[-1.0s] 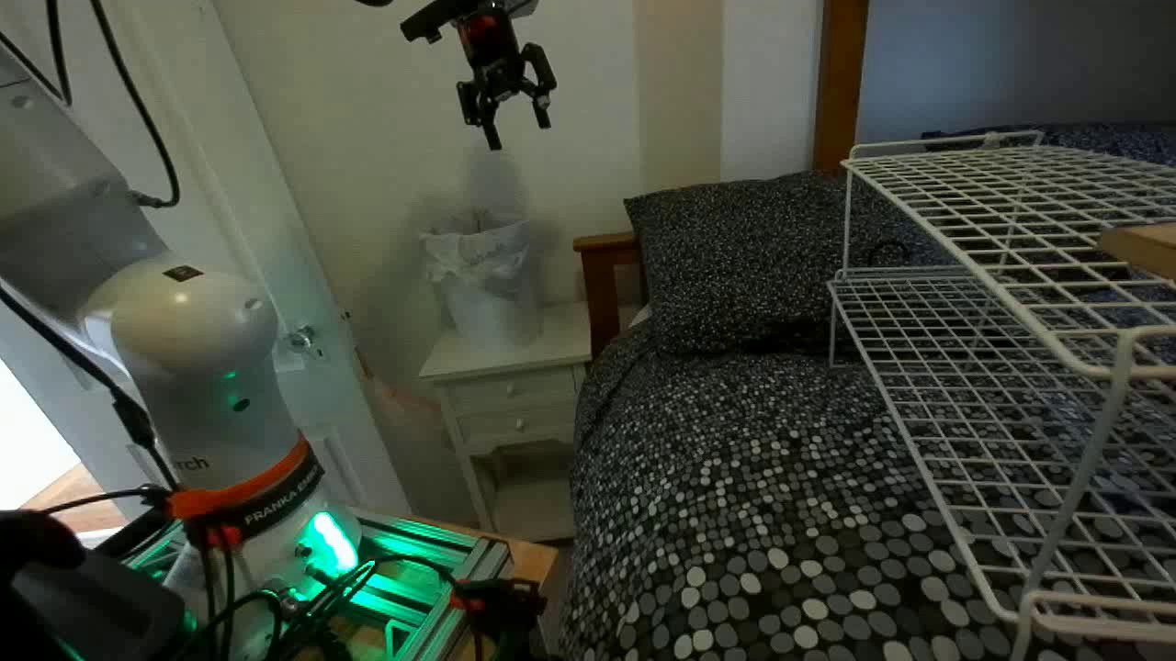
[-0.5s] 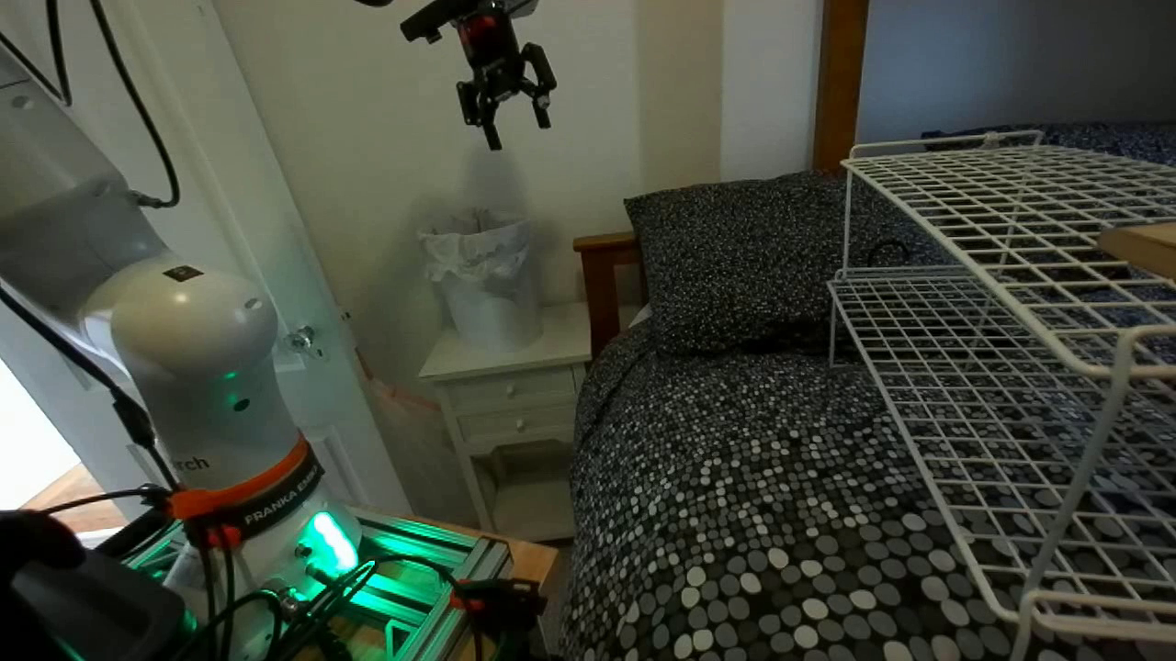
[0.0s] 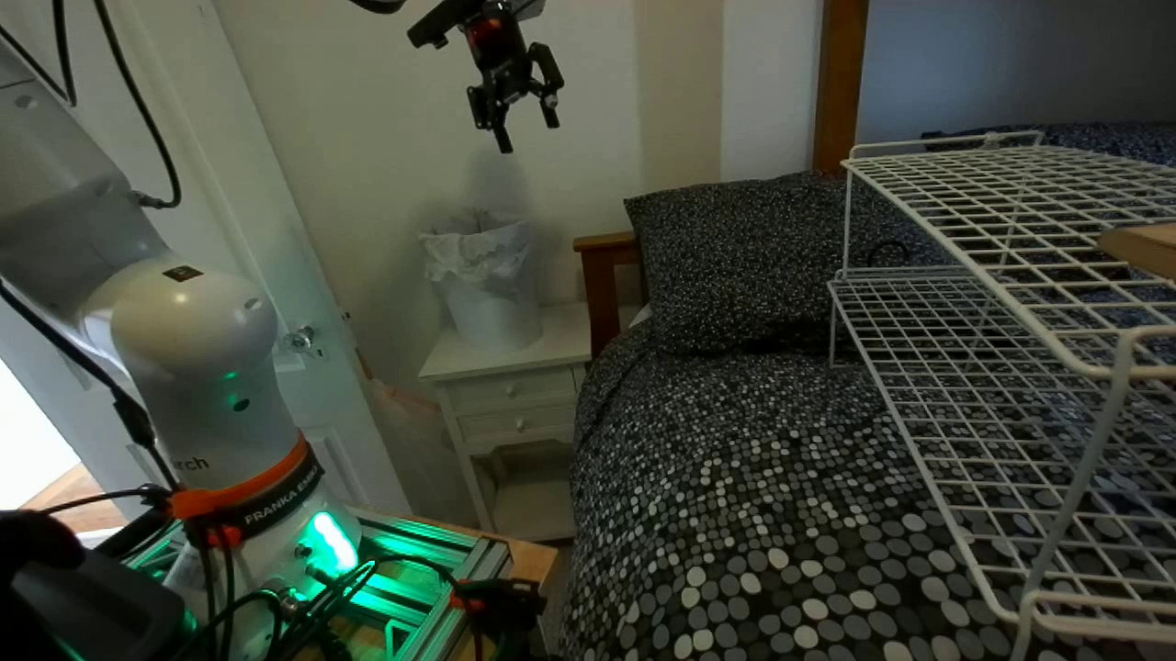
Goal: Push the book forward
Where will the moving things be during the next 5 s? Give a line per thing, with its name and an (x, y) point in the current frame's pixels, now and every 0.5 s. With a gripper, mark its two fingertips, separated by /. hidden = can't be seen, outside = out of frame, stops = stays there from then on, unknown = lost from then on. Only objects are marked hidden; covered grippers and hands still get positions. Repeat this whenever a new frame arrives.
gripper: (554, 127)/(511, 152) (642, 136)/(599, 173) (737, 152)/(688, 192) (843, 31)/(778, 96) (1000, 2)/(901, 80) (1008, 4)/(909, 81) (1080, 2)/(962, 92) outside/(1096, 139) outside/(1117, 185) outside/(1105, 192) outside

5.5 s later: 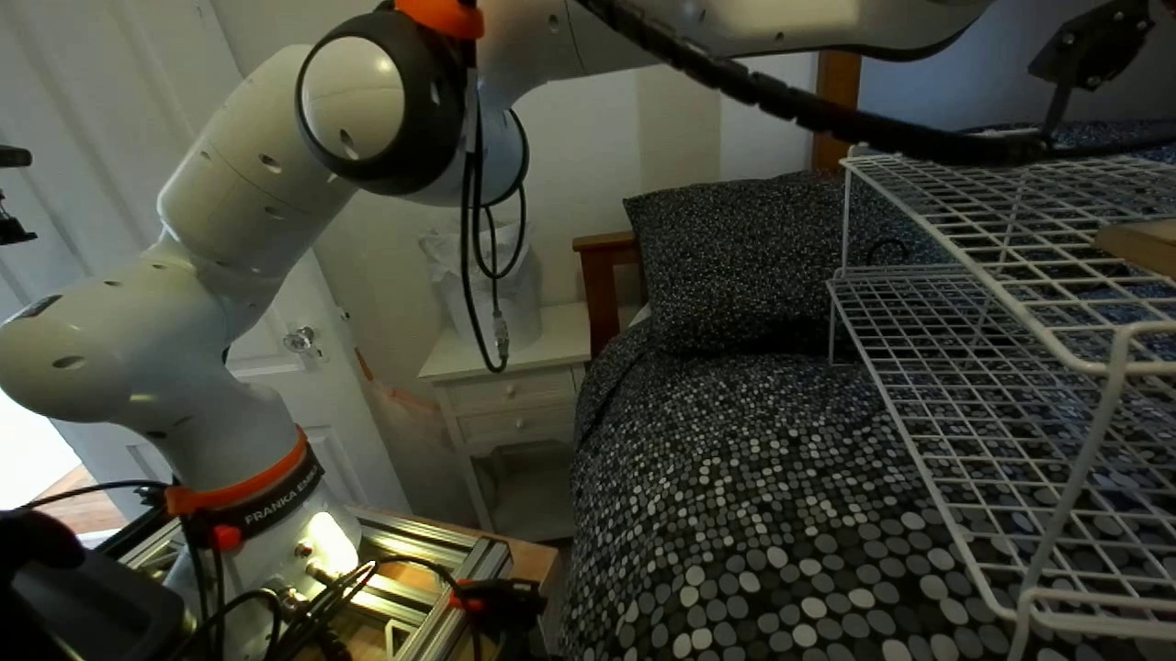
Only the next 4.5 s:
tan paperback book: (1147, 248) (1147, 248) (1147, 248) (1127, 264) (1077, 281) (1070, 282) (1064, 282) stops

